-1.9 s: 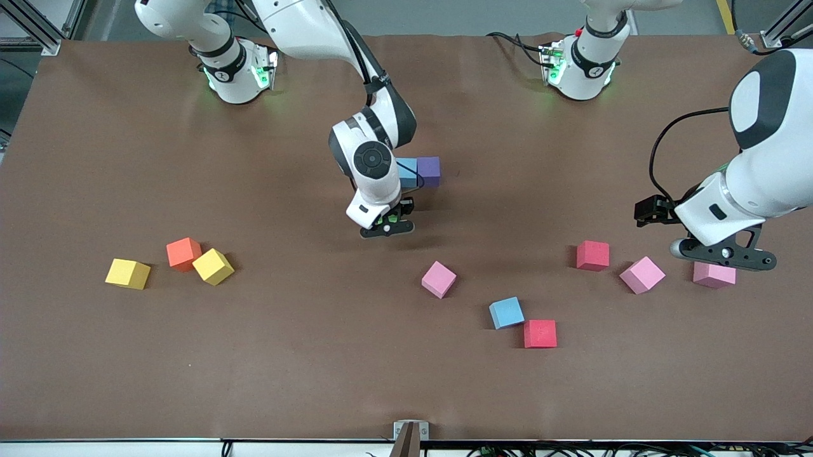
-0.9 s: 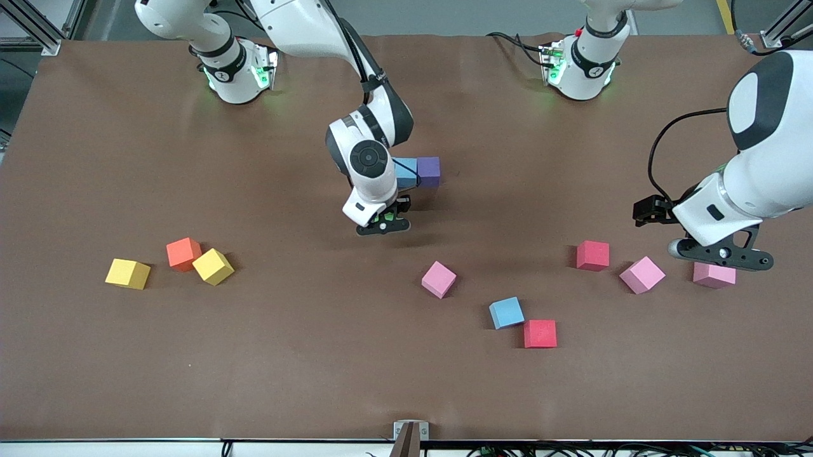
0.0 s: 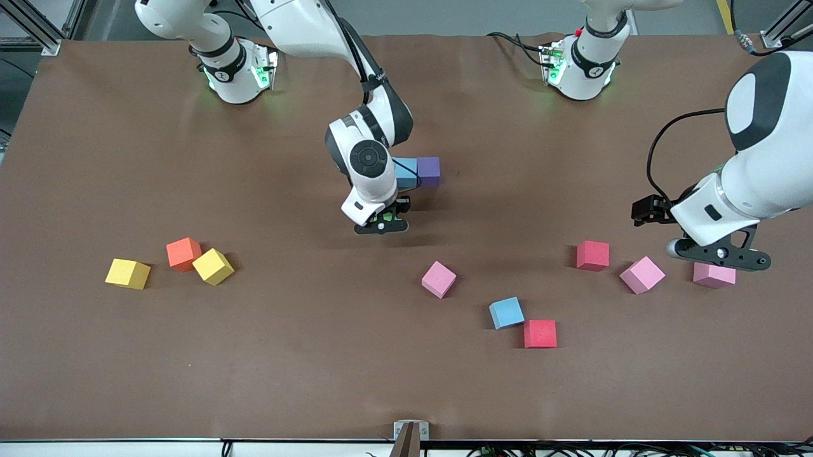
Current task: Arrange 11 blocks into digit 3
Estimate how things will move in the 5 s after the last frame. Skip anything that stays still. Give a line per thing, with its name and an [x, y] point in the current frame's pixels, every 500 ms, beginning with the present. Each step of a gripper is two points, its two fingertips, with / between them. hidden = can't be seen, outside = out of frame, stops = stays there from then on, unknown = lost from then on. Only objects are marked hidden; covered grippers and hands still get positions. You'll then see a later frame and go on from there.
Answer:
yellow block: [213, 267] [213, 267] [213, 267] [213, 267] [213, 267] [213, 267] [213, 267] [216, 267] [224, 268] [233, 275] [243, 277]
robot's left gripper: [638, 222]/[687, 231] [638, 222]/[687, 231] [638, 222]/[687, 231] [629, 225]/[678, 233] [585, 245]/[630, 246] [492, 265]/[528, 252] [444, 290]/[467, 265] [437, 292]/[453, 264] [433, 294]/[450, 266] [432, 292]/[446, 270] [432, 278]/[438, 261]
robot's right gripper: [376, 215]/[395, 214] [365, 215]/[395, 213] [358, 218]/[392, 217] [326, 225]/[363, 225] [219, 266]/[256, 259] [196, 285]/[228, 265] [197, 277]/[224, 253] [201, 270]/[226, 248] [210, 269]/[227, 254] [218, 278]/[237, 266] [231, 276]/[250, 265]

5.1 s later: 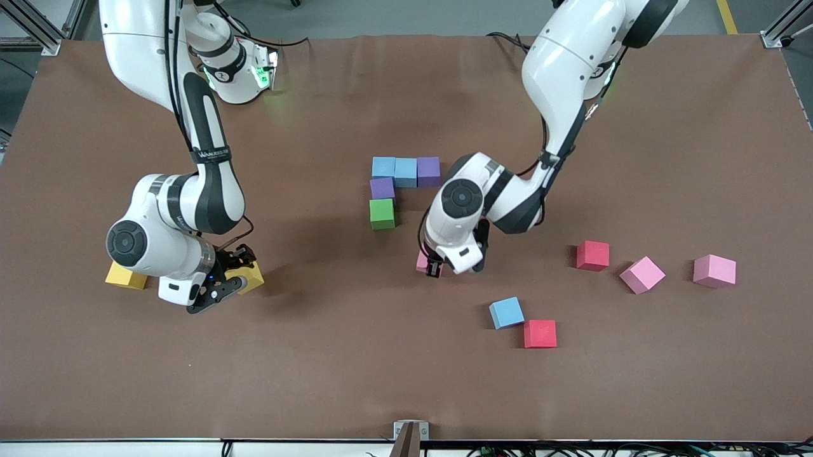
pink block: [431, 260] [424, 231] [424, 218] [418, 218] [411, 217] [407, 216] stops
yellow block: [245, 277] [258, 272] [274, 268] [281, 267] [281, 266] [284, 265] [285, 265] [285, 265] [289, 264] [305, 258] [322, 252]
robot's left gripper: [430, 271]/[434, 252] [426, 232]/[426, 214] [424, 226]/[423, 209] [419, 228]/[416, 211] [413, 226]/[410, 209] [408, 225]/[406, 209] [407, 225]/[406, 208] stops
robot's right gripper: [231, 276]/[251, 265] [250, 270]/[269, 260] [261, 268]/[281, 258] [267, 266]/[287, 257] [267, 267]/[287, 258] [270, 266]/[290, 256] [270, 266]/[290, 256] [271, 266]/[291, 256] [273, 265]/[293, 256] [292, 256]/[313, 248] [313, 247]/[334, 241]

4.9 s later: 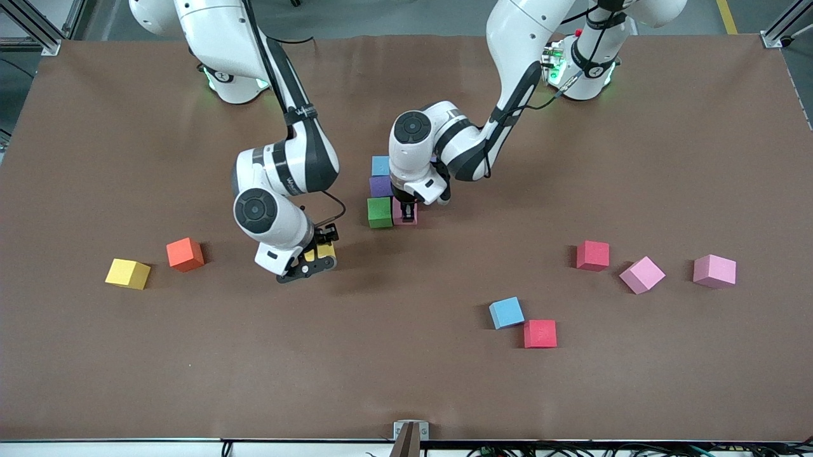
yellow block: [319, 253] [330, 251] [335, 249] [335, 249] [341, 248] [350, 247] [364, 247] [377, 238] stops
robot's left gripper: [405, 219]/[404, 203] [405, 219]/[404, 203] [406, 220]/[404, 201] [405, 225]/[402, 196] [408, 219]/[406, 188] [439, 230]/[439, 196] [502, 269]/[508, 232] [507, 278]/[528, 247] [513, 287]/[545, 266] [508, 302]/[543, 289] [507, 315]/[541, 304]
robot's right gripper: [308, 249]/[329, 242] [321, 246]/[342, 240] [323, 245]/[344, 239] [324, 245]/[344, 239] [327, 245]/[348, 239] [340, 244]/[361, 239] [354, 244]/[374, 241] [368, 237]/[388, 234] [374, 231]/[394, 229] stops

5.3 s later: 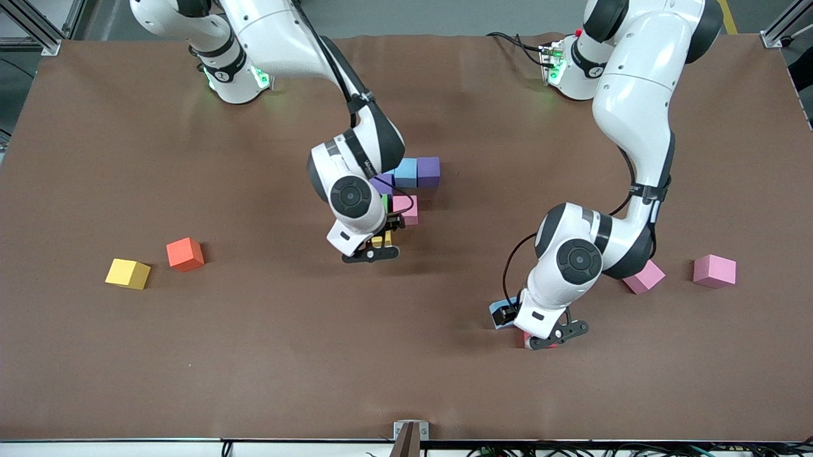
blue block: [507, 312] [507, 312] [506, 314] [490, 292] [456, 266] [443, 243] [443, 218] [439, 211] [434, 209] stops
orange block: [185, 254] [185, 254] [185, 254] [185, 254] [185, 254] [186, 254] [194, 260] [239, 266] [317, 267] [367, 265] [381, 262]
robot's left gripper: [503, 322]/[536, 311] [494, 323]/[524, 312] [496, 322]/[516, 313] [486, 303]/[501, 287] [453, 276]/[459, 255] [445, 253]/[444, 232] [447, 225]/[445, 205] [442, 221]/[440, 203] [437, 218]/[435, 200] stops
robot's right gripper: [359, 231]/[392, 227] [317, 243]/[353, 241] [202, 277]/[238, 269] [160, 268]/[192, 255] [164, 255]/[194, 241] [165, 261]/[194, 247] [180, 263]/[198, 254] [217, 271]/[236, 264] [310, 263]/[329, 261] [363, 264]/[382, 264] [372, 261]/[391, 261]

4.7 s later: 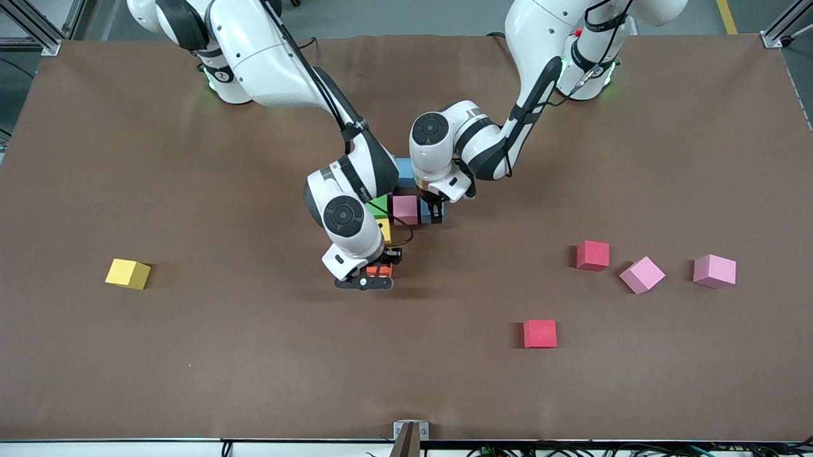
robot's left gripper: [435, 219]/[432, 201] [434, 219]/[431, 201] [432, 220]/[430, 202] [431, 220]/[429, 202] [430, 219]/[428, 202] [431, 224]/[427, 195] [443, 214]/[439, 183] [481, 224]/[483, 190] [518, 269]/[534, 236] [549, 306]/[578, 286] [542, 327]/[579, 324]
robot's right gripper: [369, 263]/[388, 263] [373, 261]/[392, 260] [373, 259]/[392, 257] [370, 258]/[389, 255] [370, 258]/[388, 255] [370, 257]/[388, 254] [369, 255]/[387, 252] [369, 255]/[387, 252] [366, 254]/[390, 249] [360, 254]/[393, 248] [328, 257]/[365, 253]

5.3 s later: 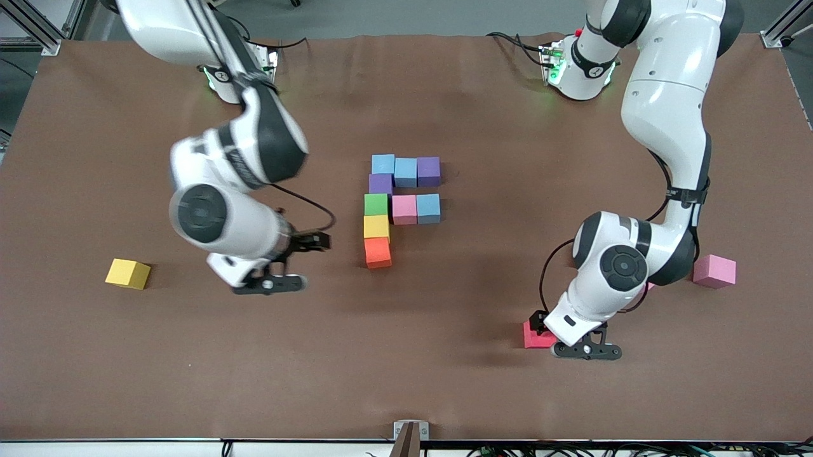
red block: [540, 334] [540, 334] [540, 334] [525, 330] [462, 301] [429, 274] [418, 257] [412, 249] [410, 248] [407, 249] [404, 250]
robot's left gripper: [540, 333]/[577, 334] [530, 337]/[564, 338] [527, 341]/[557, 341] [518, 340]/[538, 334] [458, 314]/[474, 299] [431, 287]/[438, 267] [422, 267]/[421, 247] [417, 257]/[415, 238] [416, 257]/[415, 238] [411, 258]/[410, 239] [407, 262]/[406, 243]
robot's right gripper: [281, 250]/[322, 246] [150, 211]/[192, 210] [54, 187]/[101, 186] [4, 166]/[55, 165] outside/[42, 176] outside/[51, 182] outside/[29, 181] outside/[29, 181] outside/[32, 181] outside/[52, 182] outside/[51, 183]

